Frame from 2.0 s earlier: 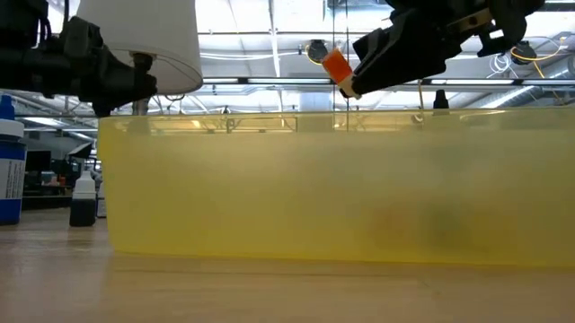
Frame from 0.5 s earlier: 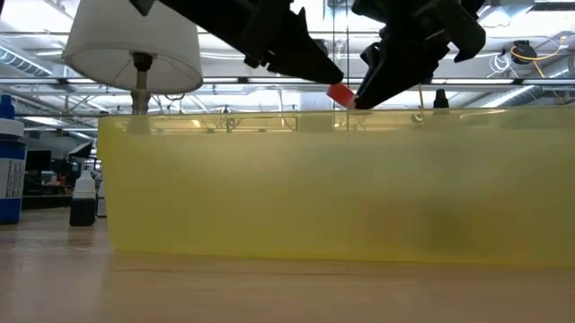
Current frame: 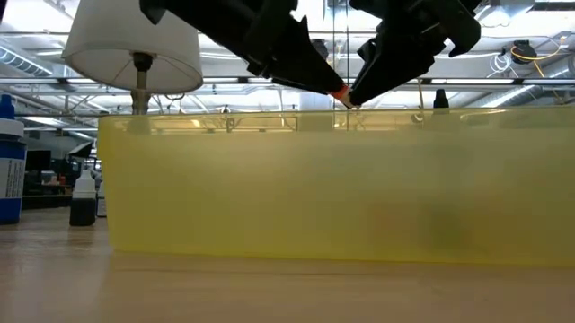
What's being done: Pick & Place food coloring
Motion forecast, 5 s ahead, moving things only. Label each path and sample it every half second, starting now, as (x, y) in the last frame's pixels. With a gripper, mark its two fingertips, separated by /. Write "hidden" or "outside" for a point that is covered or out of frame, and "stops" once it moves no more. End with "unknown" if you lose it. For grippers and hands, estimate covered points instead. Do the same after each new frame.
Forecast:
small red-orange food coloring bottle: (341, 94) (341, 94) (341, 94) (348, 78) (293, 31) (275, 22) (277, 29) (280, 35) (286, 38) (293, 42) (294, 44)
robot's left gripper: (336, 86)/(346, 83) (338, 88)/(345, 86) (341, 88)/(342, 88) (346, 79)/(348, 78) (283, 18)/(283, 14) (274, 22)/(274, 19) (276, 32)/(275, 29) (278, 35)/(278, 32) (281, 33)/(280, 30) (292, 36)/(292, 33) (292, 41)/(292, 39)
robot's right gripper: (354, 94)/(353, 95) (354, 94)/(352, 94) (354, 93)/(352, 94) (388, 119)/(383, 120) (374, 113)/(371, 113) (305, 46)/(307, 50) (305, 21)/(304, 28) (298, 21)/(297, 33) (297, 26)/(297, 36) (297, 29)/(297, 39) (298, 35)/(298, 44)

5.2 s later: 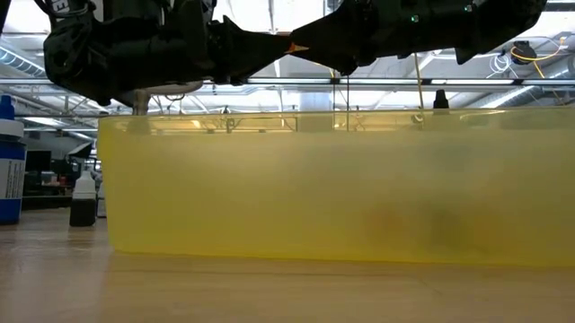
small red-orange food coloring bottle: (295, 45) (293, 43) (291, 42) (293, 41) (300, 57) hidden hidden hidden hidden hidden hidden
robot's left gripper: (292, 41)/(292, 39) (289, 39)/(288, 37) (289, 40)/(288, 37) (288, 41)/(288, 38) (288, 35)/(287, 27) (284, 57)/(287, 50) (284, 58)/(287, 52) (284, 61)/(287, 55) stops
robot's right gripper: (298, 36)/(298, 45) (298, 36)/(298, 45) (298, 38)/(298, 47) (299, 38)/(299, 40) (309, 61)/(308, 62) (328, 22)/(326, 24) (375, 158)/(370, 157) (398, 169)/(392, 168) (402, 183)/(393, 182) (401, 167)/(383, 167) (381, 26)/(368, 39)

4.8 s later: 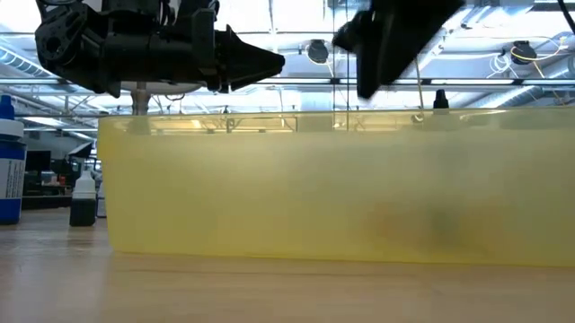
robot's left gripper: (284, 65)/(287, 58) (284, 65)/(287, 59) (284, 66)/(287, 60) (284, 66)/(287, 60) (284, 66)/(287, 60) (284, 66)/(287, 60) (284, 66)/(287, 60) (284, 67)/(287, 59) (284, 68)/(287, 58) (285, 67)/(287, 50) (297, 82)/(302, 66)
robot's right gripper: (386, 92)/(372, 99) (399, 12)/(391, 21) (444, 29)/(436, 38) (456, 56)/(448, 63) (459, 75)/(451, 81) stops

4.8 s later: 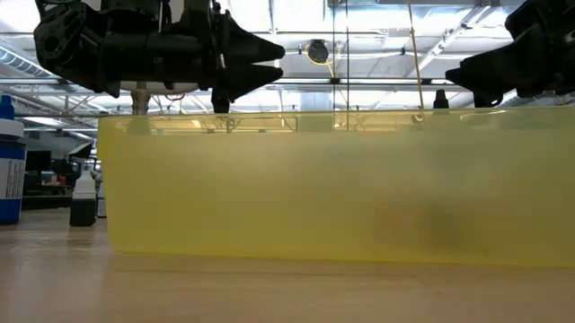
tall green food coloring bottle: hidden hidden hidden hidden hidden hidden hidden hidden (294, 100) (269, 55) (242, 111)
robot's left gripper: (286, 69)/(287, 49) (280, 66)/(290, 56) (289, 111)/(305, 102) (289, 160)/(303, 159) (292, 170)/(305, 170) (288, 178)/(300, 180) (286, 180)/(298, 182) (291, 179)/(299, 181) (292, 120)/(297, 120) (273, 23)/(279, 13) (229, 110)/(234, 112)

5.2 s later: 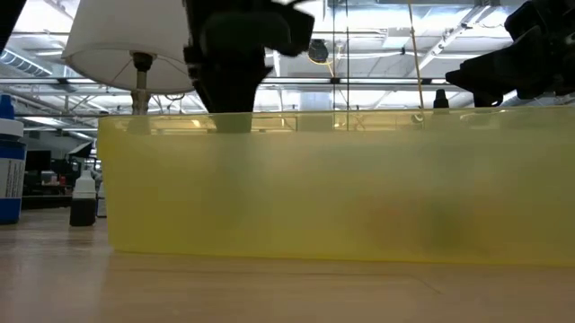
robot's left gripper: (234, 145)/(240, 148) (232, 160)/(242, 163) (243, 118)/(265, 116) (263, 122)/(281, 124) (258, 184)/(274, 186) (254, 200)/(270, 203) (259, 201)/(273, 203) stops

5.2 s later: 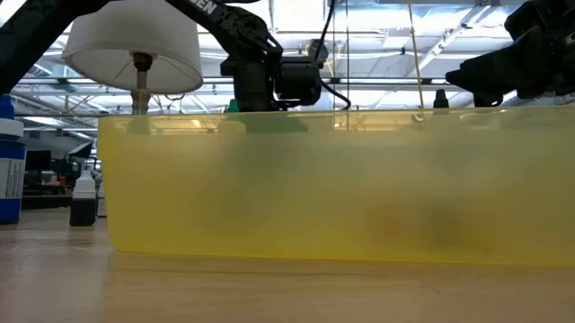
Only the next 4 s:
robot's left gripper: (256, 203)/(266, 202) (252, 203)/(261, 203) (256, 203)/(259, 203) (277, 161)/(280, 160) (300, 52)/(302, 46) (310, 127)/(312, 124) (305, 173)/(308, 171) (291, 193)/(294, 192) (300, 188)/(310, 182)

